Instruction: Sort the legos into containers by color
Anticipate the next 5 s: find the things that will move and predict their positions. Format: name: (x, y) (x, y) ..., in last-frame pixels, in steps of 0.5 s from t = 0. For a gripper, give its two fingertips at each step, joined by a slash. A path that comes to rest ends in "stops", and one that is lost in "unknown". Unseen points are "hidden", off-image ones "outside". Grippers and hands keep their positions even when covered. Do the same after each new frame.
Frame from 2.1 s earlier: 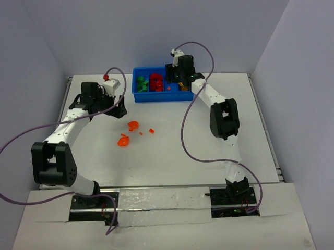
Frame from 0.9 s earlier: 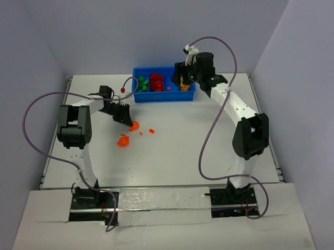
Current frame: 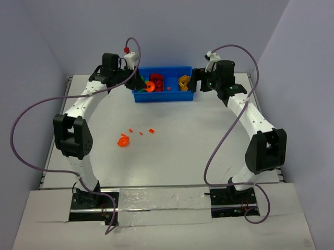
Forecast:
orange round lego piece: (149, 86) (166, 71) (169, 79) (171, 83) stops
orange round lego piece: (123, 142) (123, 142) (123, 142) (123, 142) (123, 142) (125, 141) (130, 140) (135, 139) (149, 105) (164, 83) (169, 82)
robot's left gripper: (146, 86)/(146, 86) (165, 73)/(165, 73) (163, 77)/(168, 78) (152, 73)/(160, 76) (117, 126)/(122, 128) (118, 138)/(121, 140) (120, 140)/(123, 140) (132, 138)/(132, 138) (151, 115)/(151, 115) (163, 74)/(163, 74) (165, 75)/(165, 76)
robot's right gripper: (187, 85)/(202, 82) (195, 101)/(210, 98) (196, 109)/(212, 105) (193, 111)/(207, 107) (183, 118)/(196, 113) (183, 119)/(196, 113) (184, 119)/(196, 113) (184, 119)/(196, 113) (187, 117)/(200, 112) (189, 113)/(203, 109) (190, 113)/(204, 109)

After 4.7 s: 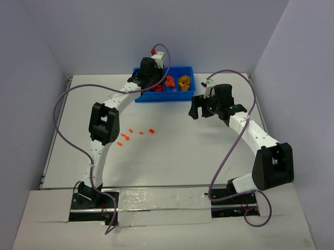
orange rectangular lego brick: (152, 131) (152, 131) (152, 131) (152, 131) hidden hidden hidden hidden hidden (171, 89) (171, 89)
robot's left gripper: (166, 78)/(166, 78) (164, 76)/(166, 76) (158, 72)/(168, 74) (90, 68)/(105, 67) (96, 95)/(108, 93) (96, 95)/(108, 93) (98, 103)/(110, 102) (104, 117)/(115, 118) (109, 118)/(120, 120) (123, 122)/(134, 126) (136, 131)/(145, 134)
robot's right gripper: (189, 113)/(204, 109) (190, 113)/(204, 109) (186, 116)/(198, 111) (155, 130)/(161, 122) (149, 137)/(155, 129) (150, 135)/(153, 131) (157, 123)/(159, 121) (170, 74)/(172, 73) (169, 82)/(171, 81) (165, 80)/(175, 77) (180, 74)/(195, 70)

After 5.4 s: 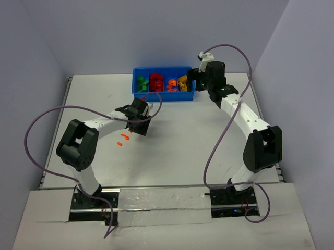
robot's left gripper: (139, 132)/(146, 134) (140, 134)/(144, 135) (143, 131)/(145, 131) (167, 79)/(169, 80) (169, 82)/(171, 83) (166, 76)/(173, 77) (136, 84)/(146, 87) (128, 123)/(135, 127) (128, 129)/(135, 133) (129, 129)/(133, 131) (141, 124)/(142, 125)
robot's right gripper: (187, 83)/(202, 79) (187, 82)/(203, 79) (187, 83)/(203, 80) (196, 81)/(213, 79) (204, 86)/(221, 84) (203, 87)/(219, 86) (199, 94)/(215, 91) (192, 101)/(207, 97) stops

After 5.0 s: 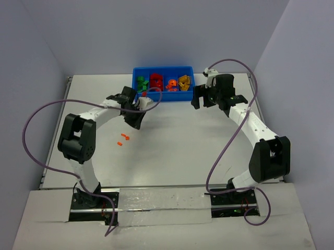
robot's left gripper: (138, 127)/(140, 128) (170, 73)/(172, 74) (172, 80)/(173, 81) (167, 74)/(175, 77) (125, 66)/(133, 66) (91, 108)/(99, 108) (95, 117)/(102, 118) (96, 117)/(102, 118) (96, 119)/(102, 119) (100, 129)/(105, 130) (101, 128)/(109, 128)
robot's right gripper: (192, 102)/(207, 98) (194, 102)/(209, 98) (195, 102)/(210, 98) (194, 102)/(210, 98) (166, 117)/(178, 107) (128, 145)/(134, 132) (125, 143)/(131, 131) (126, 141)/(130, 134) (127, 139)/(129, 135) (139, 139)/(140, 137) (127, 134)/(134, 124)

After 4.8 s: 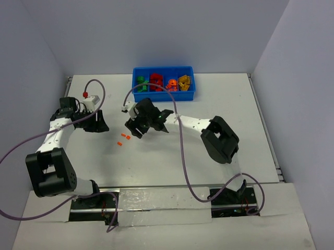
small orange square lego: (128, 137) hidden hidden hidden hidden (145, 139) (156, 127) (165, 121) (167, 120) (171, 118) (184, 109)
robot's left gripper: (102, 128)/(109, 129) (99, 125)/(108, 125) (97, 123)/(106, 123) (97, 124)/(105, 124) (98, 124)/(107, 124) (111, 129)/(120, 131) (117, 132)/(124, 136) (120, 131)/(125, 136) (121, 133)/(124, 137) (124, 130)/(127, 133) (152, 79)/(155, 81)
robot's right gripper: (132, 135)/(138, 125) (127, 140)/(132, 131) (127, 138)/(131, 133) (126, 138)/(128, 136) (132, 140)/(133, 138) (144, 138)/(145, 136) (159, 126)/(160, 124) (166, 122)/(167, 121) (168, 121)/(169, 120) (170, 120)/(172, 118) (184, 110)/(186, 109)

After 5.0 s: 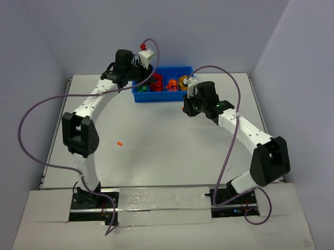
small orange square lego: (184, 109) (188, 107) (189, 106) (186, 102) hidden (175, 89) stops
robot's left gripper: (153, 79)/(155, 81) (169, 81)/(172, 82) (167, 76)/(174, 79) (155, 72)/(165, 75) (105, 74)/(118, 75) (104, 110)/(114, 115) (110, 137)/(112, 147) (118, 143)/(117, 150) (122, 139)/(120, 146) (122, 142)/(121, 145) (125, 140)/(125, 141)
robot's right gripper: (184, 110)/(186, 109) (189, 109)/(191, 108) (190, 108)/(192, 107) (181, 90)/(183, 89) (172, 85)/(173, 84) (169, 83)/(175, 82) (166, 83)/(178, 79) (175, 84)/(190, 79) (180, 90)/(195, 85) (181, 91)/(196, 86) (183, 91)/(198, 86)

